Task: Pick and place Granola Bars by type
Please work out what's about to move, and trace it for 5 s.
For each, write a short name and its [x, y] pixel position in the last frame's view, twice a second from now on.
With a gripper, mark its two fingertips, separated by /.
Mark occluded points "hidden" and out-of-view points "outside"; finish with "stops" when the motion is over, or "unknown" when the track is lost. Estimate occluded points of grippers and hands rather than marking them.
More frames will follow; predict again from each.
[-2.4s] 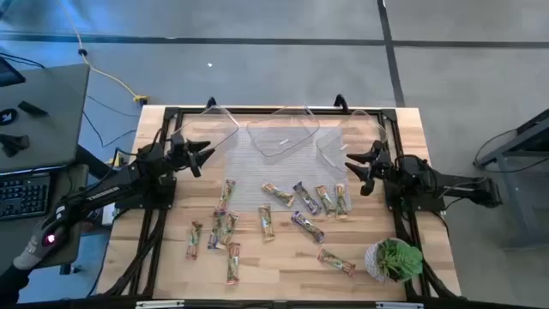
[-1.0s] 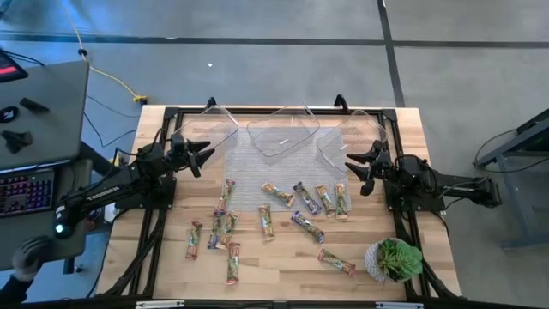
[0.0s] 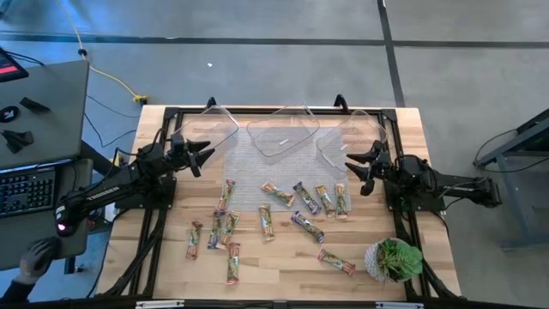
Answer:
robot's left gripper: [211, 143]/[215, 150] [211, 143]/[215, 150] [211, 143]/[215, 150] [211, 143]/[215, 150] [211, 143]/[215, 150] [209, 138]/[213, 144] [189, 123]/[197, 125] [206, 138]/[211, 143] [216, 160]/[214, 169] [216, 156]/[215, 163] [213, 144]/[213, 150]
robot's right gripper: [345, 163]/[346, 157] [345, 163]/[346, 157] [345, 163]/[346, 157] [345, 163]/[346, 157] [345, 163]/[346, 157] [345, 163]/[346, 157] [345, 163]/[346, 157] [345, 163]/[346, 157] [348, 155]/[351, 149] [351, 151]/[353, 145] [353, 148]/[356, 142]

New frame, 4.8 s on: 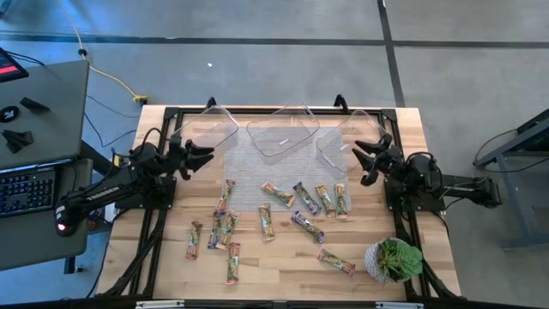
robot's left gripper: [215, 150]/[214, 155] [209, 140]/[208, 146] [223, 140]/[227, 147] [225, 171]/[229, 179] [220, 189]/[228, 196] [222, 194]/[231, 200] [222, 193]/[230, 199] [224, 196]/[230, 200] [229, 190]/[232, 194] [219, 145]/[223, 150] [195, 121]/[200, 125]
robot's right gripper: [352, 149]/[355, 143] [358, 146]/[360, 140] [322, 152]/[324, 145] [302, 152]/[305, 146] stops

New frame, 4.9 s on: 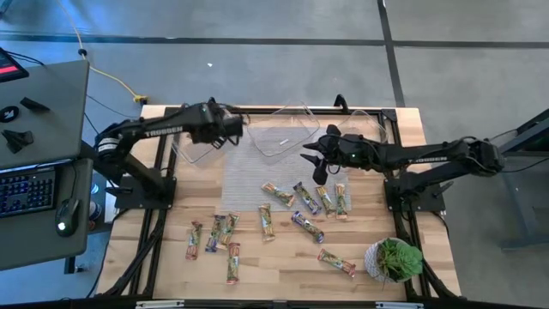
robot's left gripper: [196, 120]/[201, 123] [204, 133]/[207, 137] [209, 134]/[212, 138] [210, 133]/[213, 138] [204, 124]/[210, 132] [208, 136]/[214, 141] [197, 176]/[205, 183] [189, 223]/[198, 226] [190, 233]/[199, 236] [191, 235]/[200, 238] [185, 235]/[194, 238]

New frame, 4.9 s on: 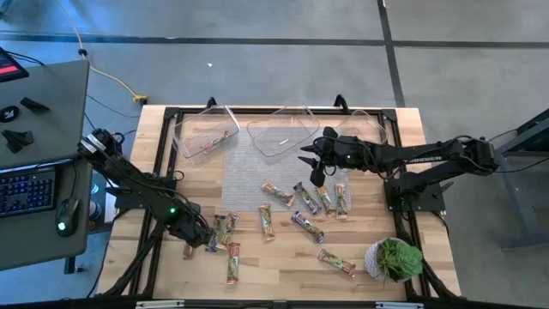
red-ended granola bar: [192, 240] [188, 237] [185, 233] hidden hidden [210, 123] [208, 127] [211, 135] [211, 136] [211, 135] hidden
robot's left gripper: [186, 236]/[195, 239] [180, 227]/[188, 231] [184, 231]/[189, 233] [210, 227]/[212, 227] [226, 154]/[228, 155] [207, 119]/[210, 120] [208, 123]/[210, 125] [212, 130]/[214, 131] [211, 129]/[217, 133] [222, 111]/[228, 116] [226, 140]/[232, 146]
robot's right gripper: [298, 157]/[300, 150] [298, 157]/[300, 150] [298, 157]/[300, 150] [297, 155]/[299, 148] [296, 155]/[299, 148] [296, 157]/[298, 150] [296, 159]/[298, 152] [297, 160]/[298, 153] [297, 161]/[298, 154] [285, 186]/[285, 179] [285, 197]/[286, 190]

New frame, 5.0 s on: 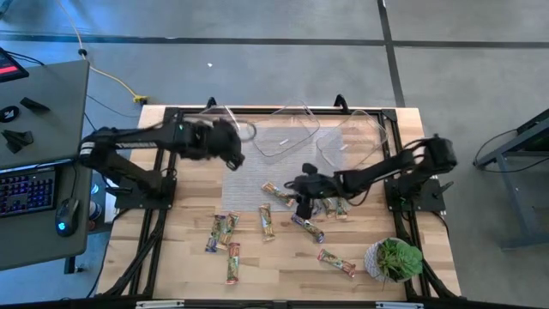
yellow-ended granola bar: [278, 194] [278, 194] [278, 194] [278, 194] [278, 194] [276, 195] [277, 187] [285, 141] [286, 125] [285, 127] [285, 130]
robot's right gripper: [285, 197]/[286, 190] [282, 196]/[283, 189] [278, 193]/[278, 186] [280, 199]/[281, 191] [279, 200]/[281, 189] [279, 198]/[281, 189] [273, 190]/[273, 185] [287, 132]/[289, 127] [286, 129]/[288, 125] [286, 134]/[288, 128] [291, 161]/[291, 154]

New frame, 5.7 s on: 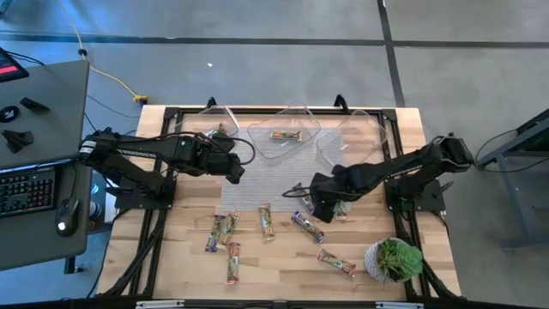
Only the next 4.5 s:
blue-ended granola bar: [306, 198] [306, 198] [306, 198] [306, 198] [305, 198] [302, 200] [299, 201] stops
robot's right gripper: [321, 198]/[325, 191] [325, 199]/[328, 193] [325, 200]/[329, 195] [324, 202]/[329, 197] [322, 204]/[326, 198] [312, 209]/[315, 203] [312, 206]/[313, 204] [311, 204]/[311, 204] [308, 194]/[309, 193] [313, 213]/[314, 204]

